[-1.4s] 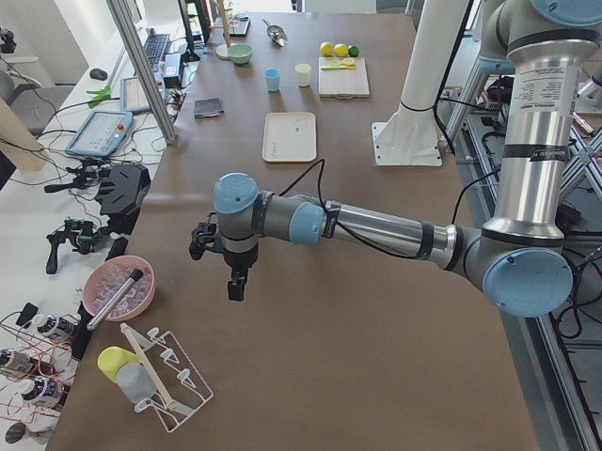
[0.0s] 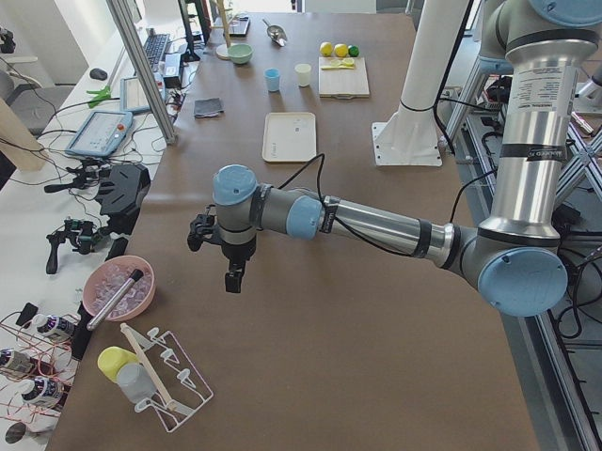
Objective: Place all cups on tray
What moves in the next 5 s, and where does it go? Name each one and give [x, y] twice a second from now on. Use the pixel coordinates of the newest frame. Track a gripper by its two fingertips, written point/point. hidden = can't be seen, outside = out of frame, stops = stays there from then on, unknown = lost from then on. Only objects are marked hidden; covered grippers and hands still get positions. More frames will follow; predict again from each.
robot's left gripper: [236, 290]/[246, 261] [232, 287]/[241, 258] [229, 284]/[239, 255] [221, 280]/[231, 251] [220, 281]/[230, 253] [220, 281]/[230, 252] [219, 280]/[230, 251] [223, 265]/[232, 237] [249, 234]/[253, 208] [283, 217]/[284, 194] [294, 225]/[295, 202]
robot's right gripper: [295, 11]/[295, 4] [292, 9]/[291, 1] [289, 6]/outside [287, 4]/outside [287, 4]/outside [288, 4]/outside [289, 6]/outside [289, 7]/outside [288, 7]/outside [286, 14]/[286, 6] [283, 28]/[284, 20]

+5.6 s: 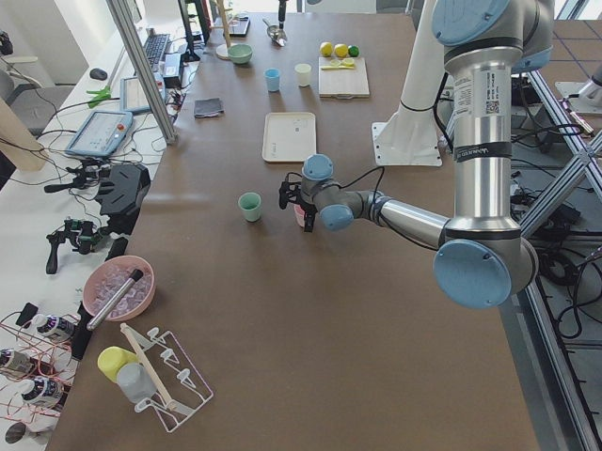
pink cup: [305, 214] [295, 195] [286, 176] [288, 158] [290, 141] [292, 130] [295, 132] [299, 135] [300, 137] stops
robot's left gripper: [307, 230]/[309, 211] [307, 216]/[307, 215] [287, 181]/[287, 180] [282, 147]/[282, 146] [292, 137]/[292, 137] [293, 137]/[293, 136] [294, 137]/[293, 136] [300, 140]/[300, 140] [304, 146]/[304, 145] [304, 147]/[304, 146] [300, 147]/[300, 138]
robot's right gripper: [282, 30]/[284, 22] [283, 34]/[284, 27] [283, 41]/[283, 33] [288, 56]/[288, 48] [296, 65]/[296, 57] [303, 68]/[302, 59] [304, 73]/[303, 67] [303, 73]/[303, 73] [301, 67]/[301, 66] [296, 64]/[296, 64] [295, 71]/[295, 71]

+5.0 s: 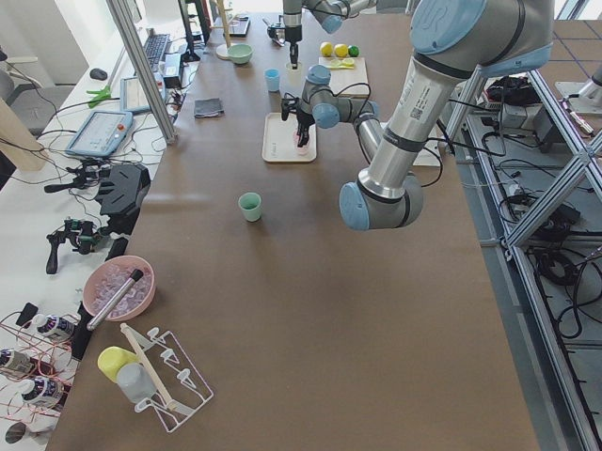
green cup: [250, 207] [250, 207] [250, 207] [250, 207] [250, 207] [250, 207] [250, 207] [251, 203] [247, 184] [243, 160] [247, 144]
pale yellow cup: [294, 73] [298, 90] [301, 107] [302, 112] [303, 114] [303, 115] [303, 115] [303, 115] [303, 115] [303, 115] hidden
robot's left gripper: [299, 147]/[299, 137] [281, 148]/[282, 130] [249, 164]/[255, 145] [223, 190]/[232, 171] [216, 210]/[226, 191] [229, 221]/[236, 200] [242, 225]/[247, 206] [248, 212]/[249, 209] [243, 193]/[243, 193] [243, 161]/[243, 161] [247, 146]/[247, 146]
robot's right gripper: [295, 73]/[295, 72] [297, 92]/[297, 91] [300, 105]/[300, 105] [304, 111]/[304, 110] [298, 107]/[299, 102] [286, 92]/[290, 84] [278, 80]/[282, 73] [272, 67]/[275, 59] [267, 57]/[269, 48] [265, 68]/[266, 58] [271, 77]/[271, 68]

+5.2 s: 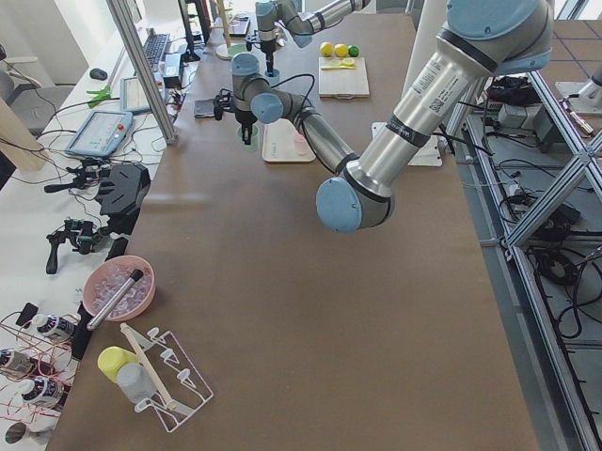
green cup: [248, 138] [260, 137] [272, 136] [274, 140] [274, 143] [274, 143] [274, 143] [274, 143] [274, 143] hidden hidden
blue cup: [272, 80] [270, 77] [268, 75] [266, 71] [264, 69] hidden hidden hidden hidden hidden [274, 116]
robot's left gripper: [248, 145]/[248, 144] [260, 140]/[260, 140] [273, 141]/[273, 140] [275, 145]/[275, 145] [272, 147]/[272, 143] [259, 146]/[261, 129] [242, 154]/[247, 135] [236, 158]/[244, 139] [237, 158]/[245, 139] [242, 160]/[250, 140] [232, 176]/[241, 155]
robot's right gripper: [272, 78]/[272, 71] [272, 78]/[272, 78] [271, 75]/[271, 74] [267, 68]/[267, 68] [264, 68]/[264, 68] [267, 82]/[267, 82] [272, 100]/[272, 100] [274, 111]/[275, 111] [273, 113]/[274, 109] [267, 97]/[270, 88] [267, 67]/[268, 58]

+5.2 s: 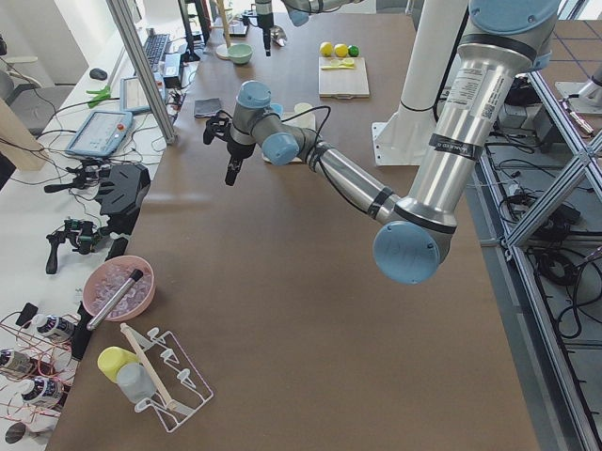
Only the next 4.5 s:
robot's left gripper: [229, 185]/[237, 164] [220, 227]/[230, 204] [221, 290]/[230, 260] [256, 293]/[262, 261] [268, 300]/[273, 267] [268, 306]/[272, 273] [266, 307]/[270, 274] [261, 308]/[265, 274] stops
robot's right gripper: [269, 57]/[269, 48] [275, 31]/[273, 23] [280, 11]/[278, 4] [287, 0]/outside outside [296, 1]/outside stops

